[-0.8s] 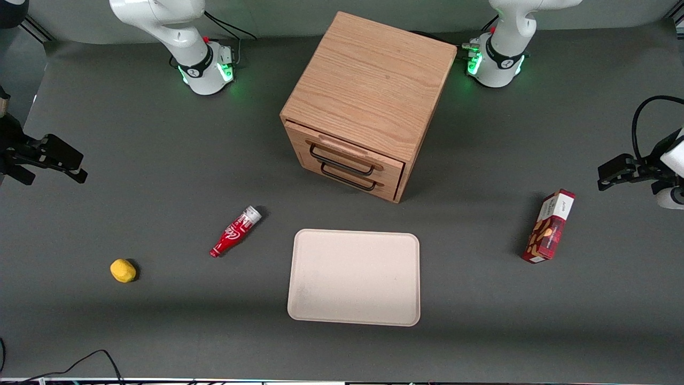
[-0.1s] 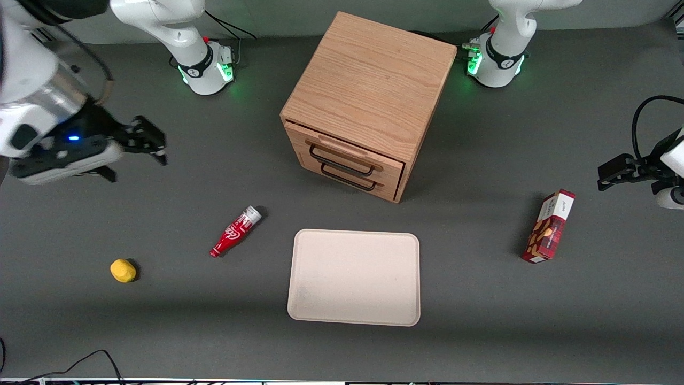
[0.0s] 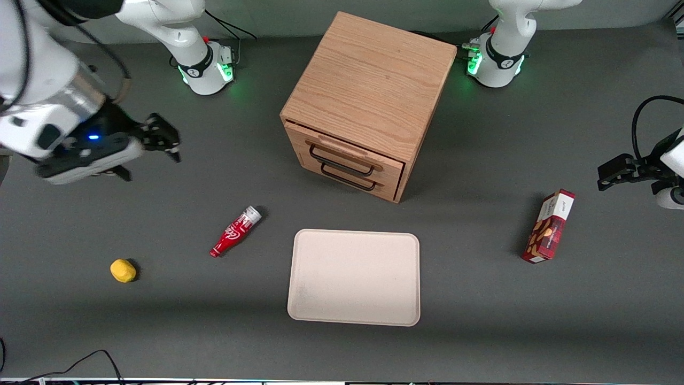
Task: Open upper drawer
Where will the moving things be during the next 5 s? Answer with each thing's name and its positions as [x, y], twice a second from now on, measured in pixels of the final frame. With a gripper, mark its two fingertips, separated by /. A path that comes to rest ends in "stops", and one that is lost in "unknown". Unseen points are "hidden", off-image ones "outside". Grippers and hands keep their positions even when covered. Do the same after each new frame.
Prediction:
wooden upper drawer with black handle: [364, 109] [364, 109] [364, 109] [364, 109] [364, 109] [364, 110] [359, 121] [349, 144] [341, 163] [336, 173] [338, 170]
gripper: [133, 177]/[178, 159] [228, 184]/[263, 158] [297, 199]/[322, 171] [323, 194]/[343, 165] [320, 187]/[339, 158] [321, 188]/[339, 159] [316, 201]/[333, 172] [302, 229]/[321, 199] [287, 257]/[309, 227] [284, 262]/[307, 232] [289, 257]/[313, 229]

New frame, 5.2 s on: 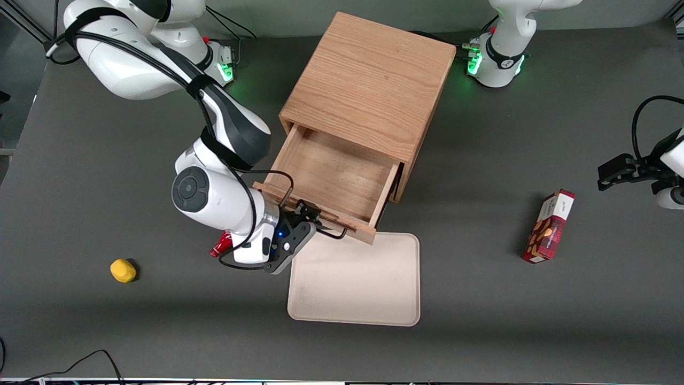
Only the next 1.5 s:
gripper: [295, 251]/[319, 224] [278, 237]/[304, 211] [137, 207]/[175, 181] [49, 176]/[98, 166]

